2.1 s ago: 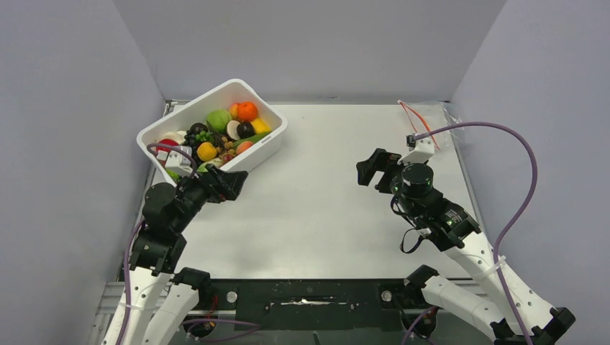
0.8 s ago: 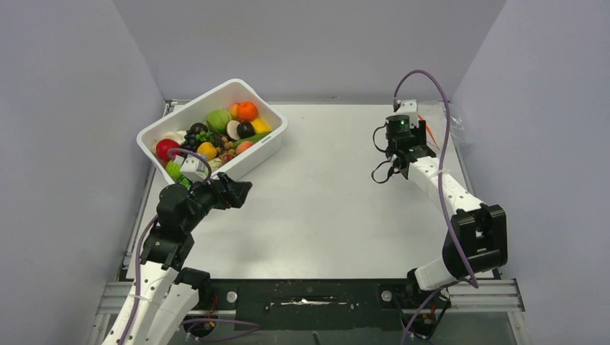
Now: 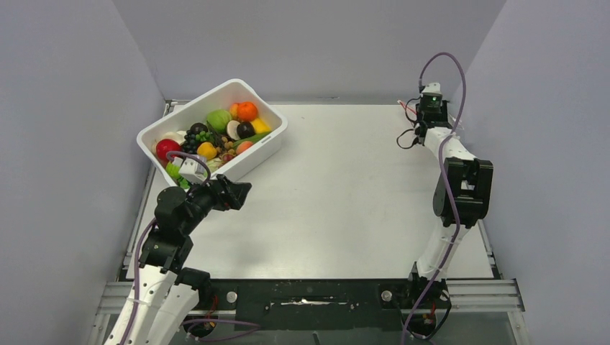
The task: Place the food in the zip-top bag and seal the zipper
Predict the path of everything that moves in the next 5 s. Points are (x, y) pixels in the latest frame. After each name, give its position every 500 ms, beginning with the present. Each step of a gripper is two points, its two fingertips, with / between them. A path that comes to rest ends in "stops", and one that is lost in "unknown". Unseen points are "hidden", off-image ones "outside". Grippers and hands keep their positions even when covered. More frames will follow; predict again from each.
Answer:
clear zip-top bag with orange zipper: (431, 126) (431, 126) (430, 126) (423, 129) (381, 142) (322, 162) (292, 176) (278, 184) (275, 186) (276, 183) (282, 195)
robot's left gripper: (228, 181)/(250, 183) (229, 181)/(251, 184) (229, 181)/(251, 184) (226, 180)/(248, 182) (230, 183)/(249, 182) (248, 183)/(259, 179) (259, 179)/(269, 175) (253, 184)/(265, 179) (254, 186)/(259, 184) (255, 183)/(257, 183) (269, 185)/(270, 185)
robot's right gripper: (431, 127)/(442, 125) (422, 128)/(435, 126) (430, 129)/(434, 128) (414, 133)/(416, 133) (386, 146)/(388, 146) (330, 168)/(332, 167) (292, 185)/(294, 185) (282, 189)/(284, 189) (278, 189)/(280, 188) (299, 189)/(301, 189) (289, 180)/(298, 178)

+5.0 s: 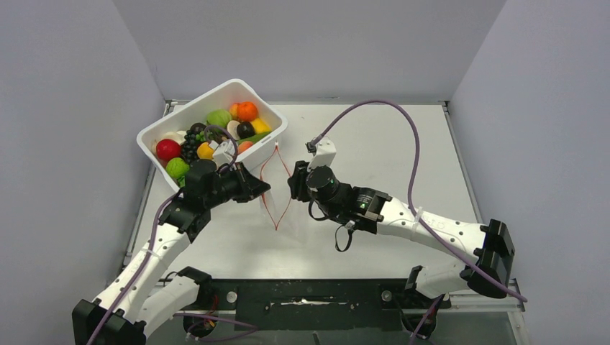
clear zip-top bag with orange zipper: (282, 195) (282, 194) (294, 190) (311, 196) (312, 197) (313, 197) (312, 198) (310, 202) (309, 202) (309, 200) (303, 200)
round yellow-orange fruit: (207, 152) (207, 152) (207, 152) (207, 152) (207, 152) hidden (207, 152) (207, 152) (207, 152) (208, 150) (219, 151)
robot's left gripper: (268, 185)/(269, 185) (269, 185)/(270, 185) (269, 186)/(271, 186) (252, 176)/(268, 177) (212, 160)/(235, 153) (187, 165)/(205, 155) (189, 158)/(209, 148) (195, 159)/(214, 149) (199, 159)/(213, 152) (200, 153)/(214, 146) (212, 158)/(227, 153)
robot's right gripper: (289, 181)/(298, 179) (293, 183)/(298, 182) (323, 177)/(325, 177) (318, 180)/(320, 180) (319, 181)/(320, 181) (319, 182)/(321, 181) (318, 183)/(319, 182) (314, 187)/(315, 187) (314, 187)/(315, 187) (316, 185)/(318, 185) (310, 186)/(312, 186)

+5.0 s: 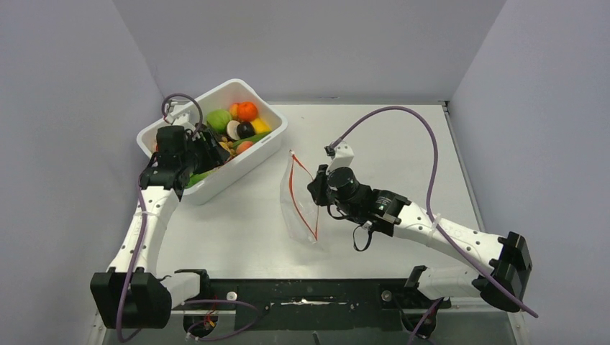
round yellow-orange fruit: (220, 152) (243, 162) (273, 165) (282, 173) (279, 181) (285, 188) (318, 210) (313, 210) (311, 210) (315, 212) (318, 214)
robot's left gripper: (213, 159)/(228, 154) (242, 170)/(253, 167) (270, 169)/(276, 168) (281, 179)/(286, 177) (274, 187)/(283, 185) (271, 189)/(283, 187) (269, 188)/(283, 186) (256, 177)/(273, 175) (218, 160)/(238, 154) (192, 161)/(208, 154) (204, 160)/(220, 154)
robot's right gripper: (309, 186)/(311, 186) (299, 184)/(301, 184) (294, 181)/(296, 181) (292, 180)/(294, 180) (291, 179)/(293, 179) (291, 178)/(293, 178) (293, 179)/(295, 179) (304, 179)/(305, 179) (314, 180)/(316, 180) (321, 181)/(322, 181) (317, 184)/(319, 183)

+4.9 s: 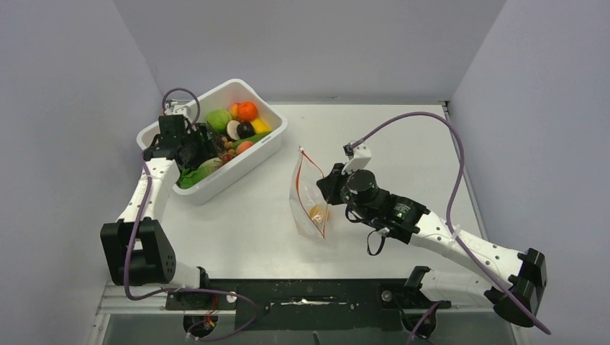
bunch of red grapes: (226, 157) (225, 158) (223, 158) (222, 156) (222, 155) (224, 155) (224, 155) (225, 153) (224, 153) (223, 151) (215, 149)
robot's left gripper: (202, 159)/(219, 152) (208, 163)/(224, 156) (215, 162)/(227, 156) (219, 157)/(222, 156) (211, 149)/(214, 148) (208, 151)/(217, 146) (213, 153)/(221, 147) (218, 145)/(223, 141) (219, 143)/(221, 142) (215, 140)/(216, 139) (204, 131)/(205, 130)

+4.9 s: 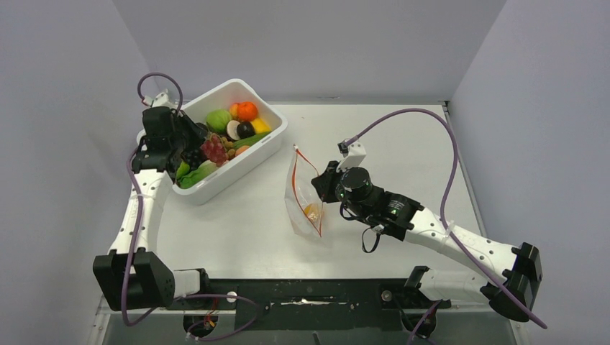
clear zip-top bag with orange zipper: (308, 196) (301, 195) (294, 194) (289, 193) (288, 192) (285, 191) (286, 190) (285, 189) (288, 195) (301, 198) (311, 201)
round yellow-orange fruit: (313, 213) (307, 212) (300, 209) (296, 208) (295, 208) (291, 206) (302, 201) (301, 199) (306, 200) (317, 201) (324, 201)
bunch of red grapes: (215, 150) (214, 144) (235, 152) (251, 154) (262, 157) (271, 165) (270, 173) (275, 184) (295, 210) (307, 212) (316, 213)
robot's left gripper: (205, 133)/(206, 132) (203, 125)/(205, 124) (224, 126)/(226, 126) (245, 135)/(246, 135) (253, 135)/(254, 135) (262, 139)/(263, 139) (261, 151)/(262, 150) (267, 164)/(268, 164) (268, 171)/(277, 166) (239, 157)/(259, 153) (188, 155)/(207, 147)
robot's right gripper: (313, 181)/(315, 181) (307, 179)/(308, 179) (298, 176)/(300, 176) (292, 173)/(294, 173) (290, 175)/(292, 174) (288, 172)/(289, 172) (287, 171)/(289, 170) (286, 170)/(288, 170) (289, 170)/(290, 170) (308, 174)/(309, 174) (319, 177)/(320, 177)

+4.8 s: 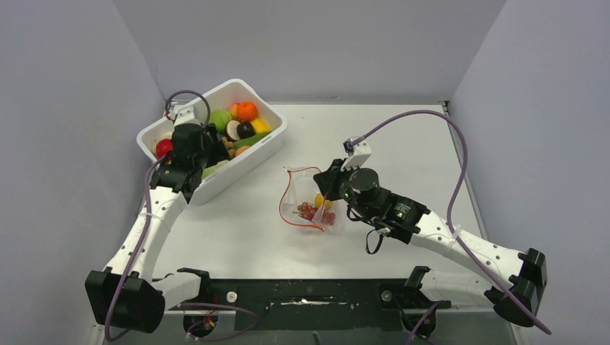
clear zip-top bag with orange zipper: (310, 201) (313, 201) (316, 200) (317, 199) (319, 199) (320, 199) (320, 199) (320, 199) (317, 200) (309, 197) (298, 192)
red pomegranate: (168, 150) (170, 151) (171, 152) (171, 152) (172, 151) (175, 151) (180, 147) (188, 140) (206, 142) (227, 154) (247, 164)
robot's left gripper: (203, 154)/(224, 147) (167, 152)/(188, 141) (154, 151)/(176, 139) (153, 149)/(174, 137) (157, 149)/(177, 138) (160, 149)/(176, 140) (164, 143)/(181, 135) (170, 134)/(188, 126) (189, 137)/(206, 131) (212, 150)/(228, 145) (236, 159)/(247, 156)
robot's right gripper: (315, 176)/(317, 176) (322, 178)/(323, 177) (325, 176)/(326, 176) (327, 173)/(329, 173) (327, 173)/(329, 173) (329, 172)/(330, 171) (330, 172)/(331, 172) (328, 173)/(329, 173) (321, 175)/(323, 175) (306, 170)/(307, 170) (295, 165)/(297, 165)

